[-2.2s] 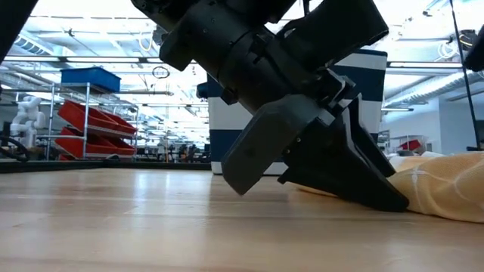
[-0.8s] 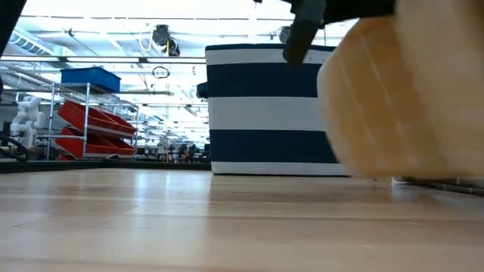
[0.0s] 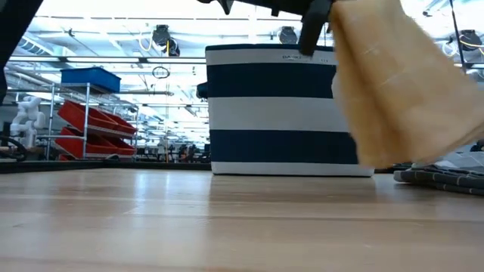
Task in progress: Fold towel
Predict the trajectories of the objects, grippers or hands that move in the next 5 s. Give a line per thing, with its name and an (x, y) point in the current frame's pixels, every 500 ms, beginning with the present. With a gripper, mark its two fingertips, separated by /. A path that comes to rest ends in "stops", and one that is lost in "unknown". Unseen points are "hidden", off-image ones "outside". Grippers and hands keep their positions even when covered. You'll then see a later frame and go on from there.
yellow checked towel: (408, 89) (416, 98) (407, 109) (399, 119) (384, 118) (355, 100) (333, 88) (319, 87) stops
gray checked towel: (450, 177) (450, 177) hidden hidden (450, 177) (445, 181) (441, 186) (439, 189) (439, 188) (389, 190) (389, 190)
robot's left gripper: (394, 2)/(394, 2) (396, 7)/(396, 7) (374, 49)/(374, 49) (376, 47)/(376, 48) (374, 44)/(374, 44) (346, 37)/(346, 37) (322, 22)/(322, 23) (314, 24)/(314, 24) stops
robot's right gripper: outside outside outside outside outside outside (425, 156)/(422, 157) outside outside (439, 184)/(438, 189) (347, 115)/(346, 128)

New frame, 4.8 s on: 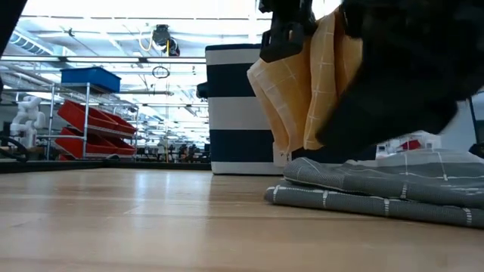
yellow checked towel: (321, 88) (321, 91) (325, 97) (324, 102) (326, 101) (330, 101) (357, 98) (388, 93) (403, 86) (415, 82) (425, 84)
robot's left gripper: (316, 26)/(315, 27) (316, 28)/(316, 28) (323, 33)/(323, 33) (323, 41)/(323, 41) (324, 36)/(324, 37) (327, 35)/(327, 35) (334, 35)/(334, 35) (358, 35)/(358, 35) (367, 33)/(367, 33) outside outside
robot's right gripper: (326, 138)/(335, 149) (412, 90)/(411, 91) outside/(365, 7) (338, 9)/(347, 11) (365, 49)/(372, 46) (380, 48)/(380, 48) (396, 38)/(396, 38) (449, 9)/(449, 9) outside outside outside

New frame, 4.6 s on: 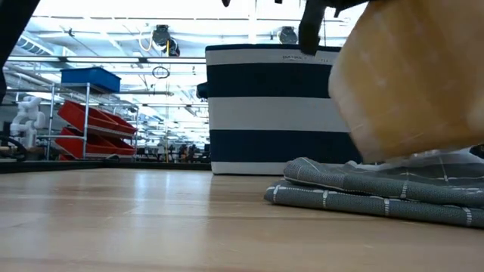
yellow checked towel: (417, 82) (427, 85) (437, 88) (412, 97) (408, 95) (265, 185) stops
robot's left gripper: outside outside outside outside outside outside outside (269, 81)/(267, 83) (244, 122)/(242, 118) (227, 160)/(225, 152) (237, 173)/(242, 147)
robot's right gripper: outside outside outside outside outside outside outside (450, 95)/(410, 99) (437, 157)/(404, 151) (419, 161)/(391, 153) (411, 158)/(384, 149)

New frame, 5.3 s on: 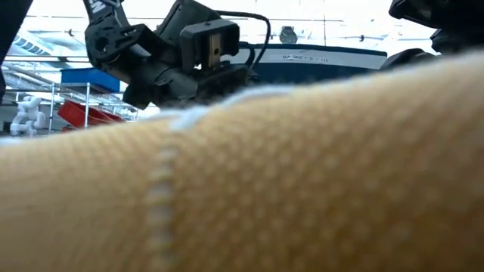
yellow checked towel: (266, 182) (268, 181) (270, 183) (270, 182) (264, 173) (275, 162) (333, 147) (382, 121) (401, 121) (401, 140) (399, 145)
robot's left gripper: (271, 170)/(276, 137) (274, 152)/(274, 140) (293, 122)/(293, 121) (288, 134)/(288, 134) (314, 97)/(314, 97) (312, 58)/(311, 58) (317, 68)/(317, 69) (341, 55)/(341, 55) (339, 75)/(339, 76) (337, 121)/(337, 123) (332, 111)/(331, 122)
robot's right gripper: (405, 155)/(380, 146) (401, 154)/(378, 145) (419, 164)/(406, 159) (410, 150)/(394, 146) (400, 153)/(385, 147) (420, 157)/(397, 155) (459, 111)/(456, 112) (455, 39)/(454, 40) (435, 70)/(433, 71) (456, 92)/(440, 99) (475, 98)/(458, 104)

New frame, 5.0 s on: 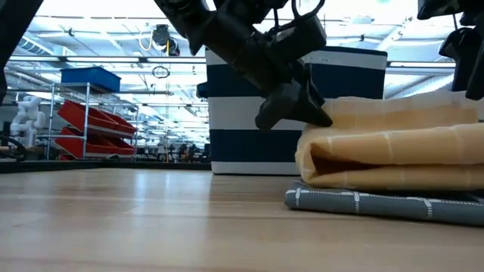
yellow checked towel: (399, 145) (399, 159) (399, 161) (399, 164) (401, 166) (408, 169) (415, 172) (428, 172) (437, 168) stops
gray checked towel: (396, 202) (396, 201) (396, 201) (396, 202) (398, 202) (408, 202) (419, 202) (432, 198) (440, 192) (442, 188) (442, 188)
robot's left gripper: (332, 111)/(331, 122) (335, 82)/(337, 96) outside outside (278, 1)/outside (257, 42)/(219, 28) (261, 57)/(228, 45) (269, 67)/(243, 58) (265, 74)/(238, 65) (261, 49)/(233, 38) (106, 57)/(52, 30)
robot's right gripper: (475, 98)/(458, 104) (443, 78)/(425, 88) (419, 32)/(393, 51) (392, 59)/(355, 67) (360, 172)/(323, 160) (354, 199)/(312, 188) (398, 233)/(351, 222) (478, 215)/(417, 214) outside/(482, 190) outside/(461, 87) outside/(394, 37)

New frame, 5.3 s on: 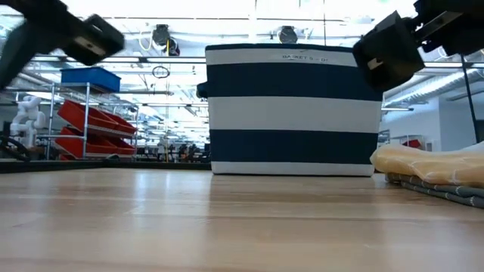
robot's left gripper: outside outside outside outside outside (11, 29)/outside (34, 64)/outside outside outside outside (189, 109)/(189, 109)
robot's right gripper: (426, 2)/(368, 46) outside/(319, 38) (311, 31)/(278, 60) (303, 2)/(272, 38) outside/(280, 35) outside/(280, 34) outside/(279, 34) outside/(292, 43) (322, 11)/(287, 49) (325, 16)/(290, 54) (381, 14)/(326, 65)

